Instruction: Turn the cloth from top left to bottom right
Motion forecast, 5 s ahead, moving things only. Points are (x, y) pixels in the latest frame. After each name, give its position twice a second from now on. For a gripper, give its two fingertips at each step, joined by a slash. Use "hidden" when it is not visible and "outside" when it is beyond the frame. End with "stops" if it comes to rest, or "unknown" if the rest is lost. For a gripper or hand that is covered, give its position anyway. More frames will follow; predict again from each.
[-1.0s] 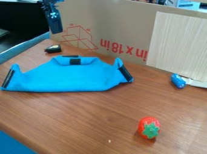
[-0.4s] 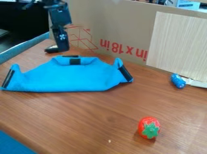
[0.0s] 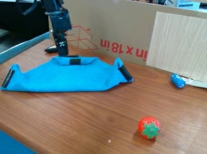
blue cloth with black tape: (68, 76) (68, 76) (68, 76) (69, 78) (70, 82) (67, 84) (63, 92) (59, 109) (58, 127) (58, 130) (58, 130)
black robot gripper: (63, 56)/(63, 51) (65, 60)/(65, 56) (67, 65)/(67, 61) (66, 67)/(66, 64) (62, 68)/(63, 66) (52, 72)/(53, 70) (43, 85)/(45, 82) (37, 109)/(39, 106) (47, 150)/(49, 146) (47, 144)/(51, 132) (53, 141)/(55, 130)

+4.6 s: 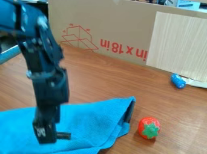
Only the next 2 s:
blue cloth with black tape: (58, 130) (58, 130) (58, 130) (62, 128) (65, 125)
black robot gripper: (47, 143)/(51, 129) (55, 141)/(56, 131) (63, 139)/(61, 133) (70, 121)/(65, 114) (77, 103)/(69, 95)

